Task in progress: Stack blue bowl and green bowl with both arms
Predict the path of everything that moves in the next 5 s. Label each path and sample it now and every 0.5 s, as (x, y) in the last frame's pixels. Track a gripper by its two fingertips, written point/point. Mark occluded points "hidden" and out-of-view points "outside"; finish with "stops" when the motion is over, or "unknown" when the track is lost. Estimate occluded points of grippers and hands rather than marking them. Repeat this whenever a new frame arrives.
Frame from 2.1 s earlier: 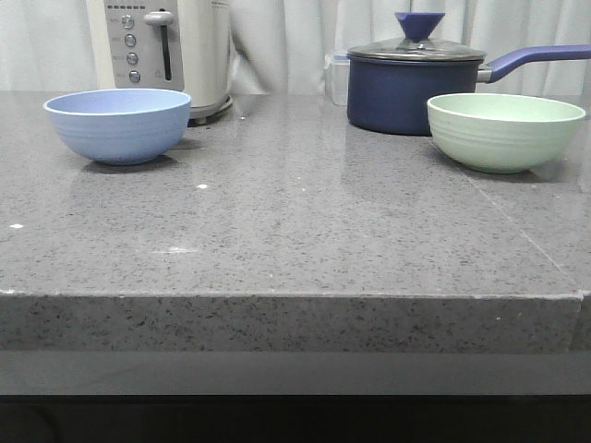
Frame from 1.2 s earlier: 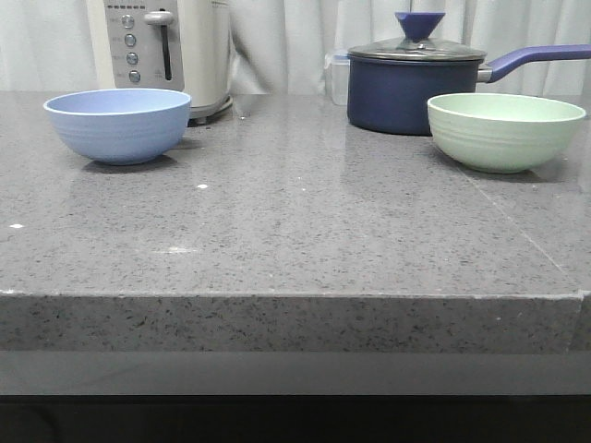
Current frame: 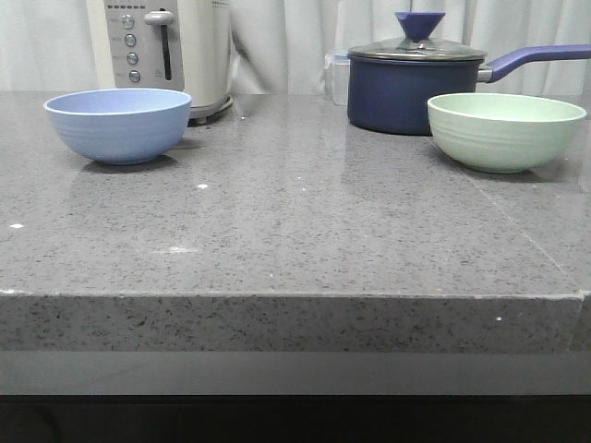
green bowl: (506, 132) (506, 132) (506, 132) (506, 132) (507, 132) (511, 130) (505, 110) (400, 126) (313, 139) stops
robot's right gripper: outside outside outside outside (564, 63)/outside (558, 103)/(582, 111) (563, 87)/(567, 88) (409, 62)/(413, 62) (360, 109)/(363, 110) (350, 83)/(376, 88) (473, 38)/(493, 41)

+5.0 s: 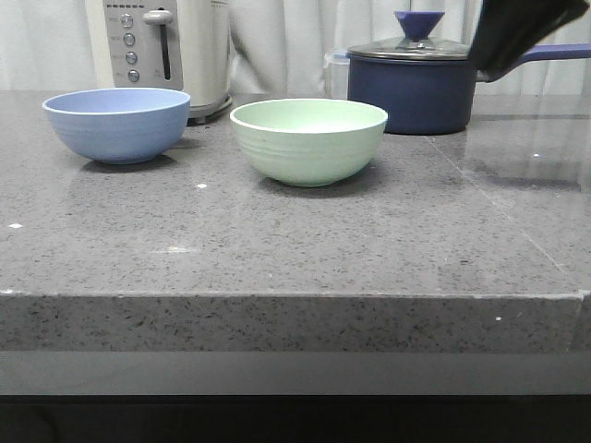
blue bowl: (117, 126) (117, 126) (117, 126) (117, 126) (117, 126) (117, 126) (117, 126) (116, 125) (131, 75) (266, 7) (327, 79)
robot's left gripper: outside outside outside outside outside outside/(5, 11) (37, 91)/(80, 87) (65, 114)/(81, 112) (72, 70)/(77, 70) outside (272, 60)/(276, 59)
robot's right gripper: (473, 40)/(493, 43) (422, 91)/(422, 91) (402, 130)/(402, 130) stops

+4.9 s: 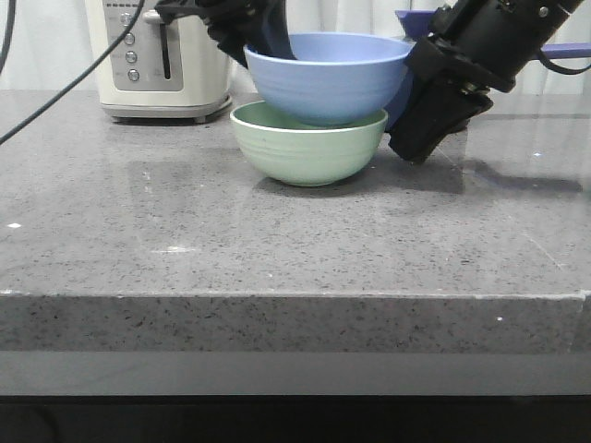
blue bowl: (328, 78) (320, 87) (309, 107) stops
robot's left gripper: (272, 57)/(276, 57) (269, 64)/(273, 63) (256, 66)/(286, 63) outside outside outside outside outside outside outside outside
robot's right gripper: (402, 130)/(402, 130) (402, 130)/(402, 130) (402, 130)/(402, 130) (402, 130)/(402, 130) (402, 130)/(402, 130) (403, 132)/(403, 132) outside outside outside stops

